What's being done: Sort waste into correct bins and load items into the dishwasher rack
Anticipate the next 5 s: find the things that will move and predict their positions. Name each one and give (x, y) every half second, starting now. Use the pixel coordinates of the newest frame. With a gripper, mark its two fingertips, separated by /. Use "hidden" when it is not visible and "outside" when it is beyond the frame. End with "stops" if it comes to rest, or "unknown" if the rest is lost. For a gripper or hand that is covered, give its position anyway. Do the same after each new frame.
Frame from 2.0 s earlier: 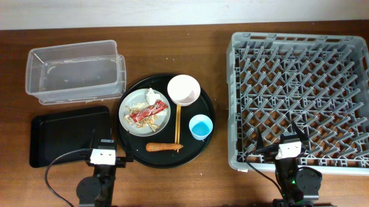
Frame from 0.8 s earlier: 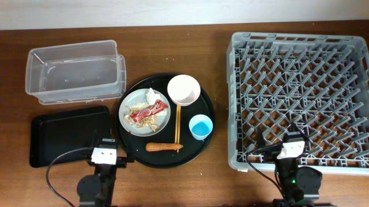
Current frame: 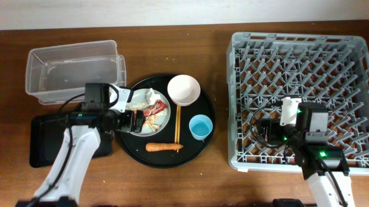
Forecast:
red wrapper: (148, 111) (150, 112) (132, 97) (113, 81) (102, 72) (102, 72) hidden (102, 72) stops
crumpled white tissue: (153, 96) (153, 96) hidden hidden hidden hidden hidden hidden (84, 89) stops
robot's left gripper: (119, 115)/(145, 119) (140, 118)/(145, 118) (124, 81)/(124, 81) (91, 65)/(105, 65) (140, 87)/(163, 94) (151, 95)/(151, 95) (83, 71)/(89, 70) (112, 92)/(136, 92) (162, 155)/(183, 137) (158, 155)/(174, 136) (167, 148)/(171, 143)

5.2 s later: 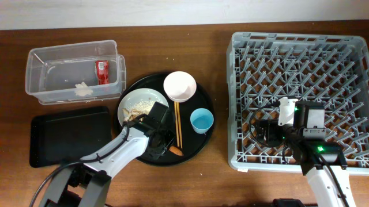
orange carrot: (167, 146) (132, 137) (97, 129) (69, 122) (68, 120) (68, 119) (71, 129) (74, 138) (70, 134) (70, 125) (69, 124)
rectangular black tray: (71, 136) (71, 136) (71, 135) (71, 134) (70, 133) (70, 132) (73, 138) (76, 144) (75, 144) (71, 137) (69, 135)
robot's left gripper: (168, 148)/(171, 145) (132, 128)/(135, 125) (67, 123)/(68, 120) (66, 123)/(73, 113) (62, 112)/(67, 105) (57, 100)/(63, 94) (62, 108)/(72, 99) (72, 147)/(92, 127) (58, 134)/(58, 134) (49, 110)/(51, 108) (51, 109)/(58, 99)

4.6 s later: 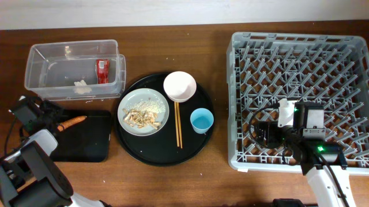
light blue cup: (202, 120) (202, 120) (202, 120) (202, 120) (196, 119) (191, 103) (221, 113) (221, 113) (256, 100) (321, 112) (329, 137)
robot's left gripper: (51, 109)/(53, 106) (57, 108)/(69, 94) (153, 108)/(179, 116) (174, 104)/(192, 111) (191, 116)/(191, 116) (192, 103)/(192, 103) (221, 113)/(221, 113) (222, 113)/(222, 113) (194, 104)/(203, 104) (129, 107)/(148, 104) (127, 104)/(150, 101)
robot's right gripper: (255, 127)/(283, 126) (255, 127)/(283, 126) (253, 128)/(280, 126) (253, 128)/(280, 126) (253, 128)/(280, 126) (225, 121)/(235, 106) (225, 126)/(229, 112) (225, 123)/(229, 114) (232, 118)/(240, 114) (330, 121)/(344, 130) (314, 112)/(335, 132)

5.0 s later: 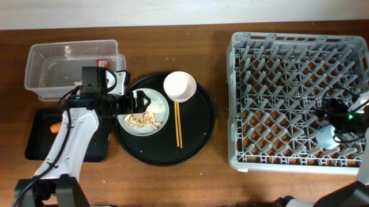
pale pink bowl: (180, 87) (180, 87) (180, 87) (182, 95) (185, 102) (186, 107) (187, 108) (231, 88) (316, 65) (352, 80) (324, 77)
robot's left gripper: (127, 104)/(150, 101) (109, 123)/(136, 118) (102, 124)/(130, 117) stops
robot's right gripper: (314, 112)/(335, 132) (205, 80)/(228, 69) (192, 89)/(199, 89) (196, 92)/(196, 92) (201, 95)/(201, 95) (201, 109)/(212, 109) (199, 108)/(208, 107) (232, 80)/(232, 80) (367, 72)/(367, 72) (363, 85)/(364, 85) (328, 90)/(329, 90)

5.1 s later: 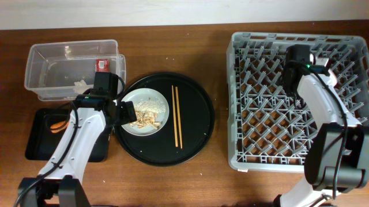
pale pink bowl: (322, 78) (297, 78) stops
wooden chopstick: (179, 117) (179, 117) (179, 117) (179, 117) (182, 117) (186, 118) (222, 96) (247, 107) (244, 113) stops
robot's right gripper: (323, 95)/(325, 95) (297, 87)/(310, 89) (205, 91)/(216, 89) (177, 115)/(186, 111) (179, 118)/(187, 115) (185, 118)/(185, 118) (219, 93)/(219, 93) (248, 105)/(249, 105) (223, 98)/(235, 98) (178, 119)/(188, 115) (183, 123)/(186, 122)

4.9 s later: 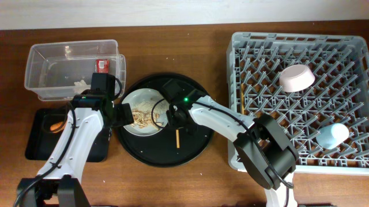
wooden chopstick: (176, 117) (177, 117) (178, 117) (179, 118) (182, 119) (194, 117) (243, 102) (242, 109) stops
robot's left gripper: (99, 127)/(127, 119) (99, 127)/(127, 119) (99, 127)/(127, 119) (76, 134)/(103, 121) (73, 138)/(99, 121) (74, 138)/(99, 121) (74, 138)/(99, 121) (75, 136)/(100, 120) (141, 105)/(168, 109) (165, 114)/(188, 124) (170, 121)/(179, 125)
robot's right gripper: (178, 123)/(183, 121) (185, 123)/(192, 122) (179, 122)/(187, 120) (177, 125)/(184, 124) (182, 125)/(183, 125) (194, 119)/(194, 119) (244, 103)/(244, 103) (248, 103)/(259, 104) (291, 117)/(302, 121) (286, 123)/(298, 127) (285, 123)/(296, 127)

